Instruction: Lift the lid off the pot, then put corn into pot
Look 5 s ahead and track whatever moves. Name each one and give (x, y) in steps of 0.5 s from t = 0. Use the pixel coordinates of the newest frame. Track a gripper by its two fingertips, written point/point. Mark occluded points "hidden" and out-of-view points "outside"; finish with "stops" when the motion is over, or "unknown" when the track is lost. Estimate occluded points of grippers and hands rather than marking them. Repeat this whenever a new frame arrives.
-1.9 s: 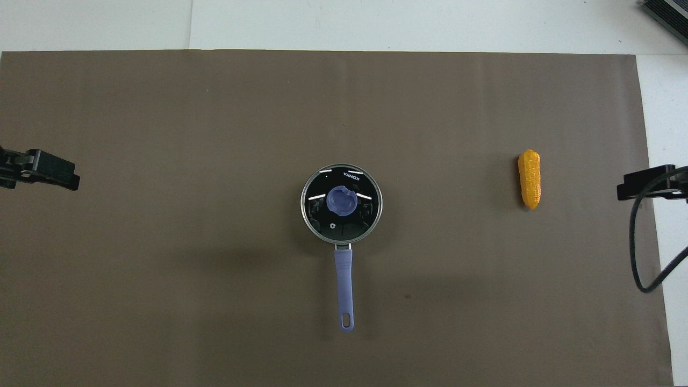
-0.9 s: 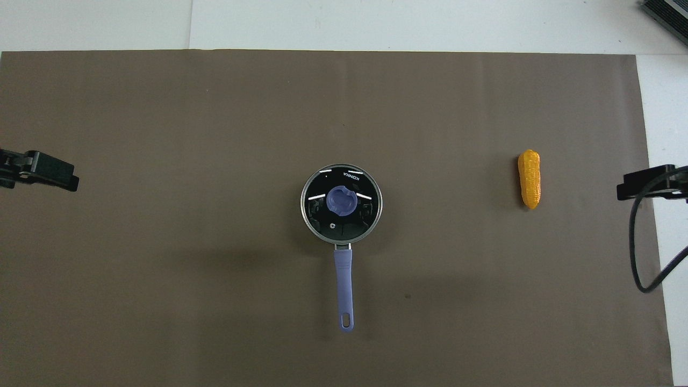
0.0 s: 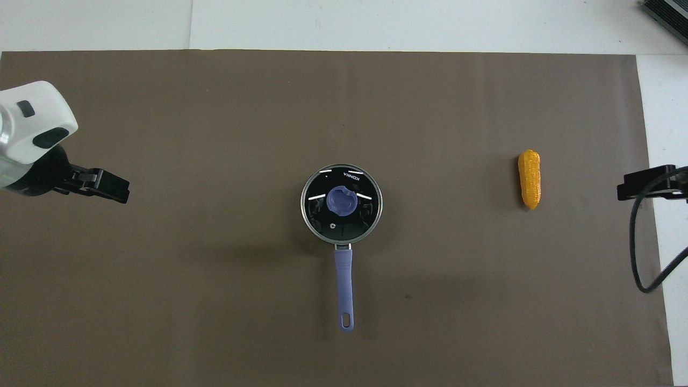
yellow corn cob: (529, 180) (529, 180) (529, 180) (529, 180) (529, 180) (530, 178) (544, 177) (577, 186) (608, 202) (621, 206) (613, 205)
robot's left gripper: (121, 195)/(67, 188) (171, 199)/(120, 186) (230, 200)/(181, 187) (282, 202)/(234, 195) (335, 194)/(289, 193) (355, 190)/(311, 191) (360, 196)/(317, 197) (363, 198)/(322, 200) (362, 198)/(324, 201) (357, 198)/(328, 200) (354, 195)/(324, 197)
robot's right gripper: (687, 195)/(623, 192) (673, 199)/(613, 200) (608, 171)/(562, 172) (567, 163)/(528, 162) (550, 167)/(515, 165) (537, 168)/(521, 167) (545, 161)/(528, 160) (580, 170)/(561, 170) (610, 185)/(588, 186) (627, 187)/(604, 188) (620, 187)/(597, 188)

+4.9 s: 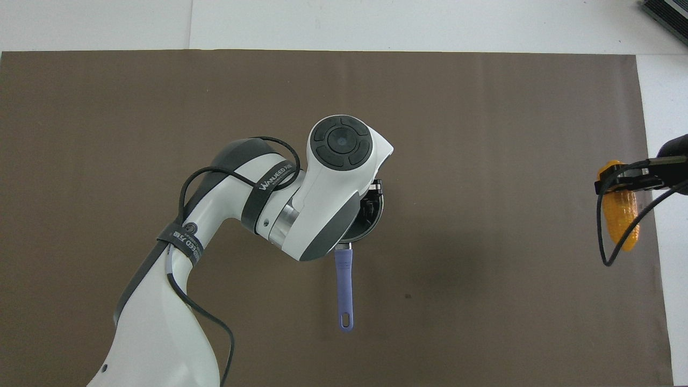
glass lid with blue knob: (343, 201) (294, 180) (239, 164) (170, 160) (118, 183) (87, 218) (80, 243) (85, 256) stops
yellow corn cob: (618, 205) (596, 205) (526, 207) (418, 209) (360, 210) (342, 210) (343, 210) (342, 206) stops
robot's left gripper: (357, 197)/(328, 199) (315, 174)/(283, 180) (252, 158)/(219, 163) (181, 149)/(148, 152) (114, 174)/(80, 176) (88, 212)/(57, 214) (80, 239)/(52, 238) (85, 254)/(59, 253) (86, 260)/(52, 255) (73, 238)/(32, 233) (87, 206)/(42, 199)
robot's right gripper: (622, 187)/(599, 188) (612, 186)/(590, 188) (540, 188)/(517, 190) (417, 196)/(395, 196) (363, 192)/(344, 192) (350, 196)/(332, 197) (351, 197)/(334, 197) (351, 192)/(334, 193) (347, 194)/(331, 194) (357, 192)/(323, 194) (416, 173)/(370, 170)

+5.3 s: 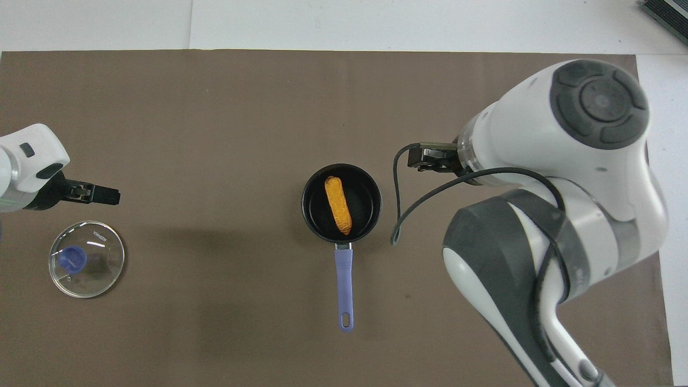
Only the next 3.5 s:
robot's left gripper: (116, 196)/(70, 191) (99, 185)/(47, 179) (76, 191)/(19, 187) (73, 198)/(15, 194) (62, 196)/(0, 189) stops
robot's right gripper: (480, 173)/(428, 165) (558, 194)/(497, 180) (662, 199)/(594, 189) outside/(630, 193) (672, 199)/(608, 193) (667, 200)/(604, 195) (677, 203)/(613, 197) (679, 202)/(614, 196)

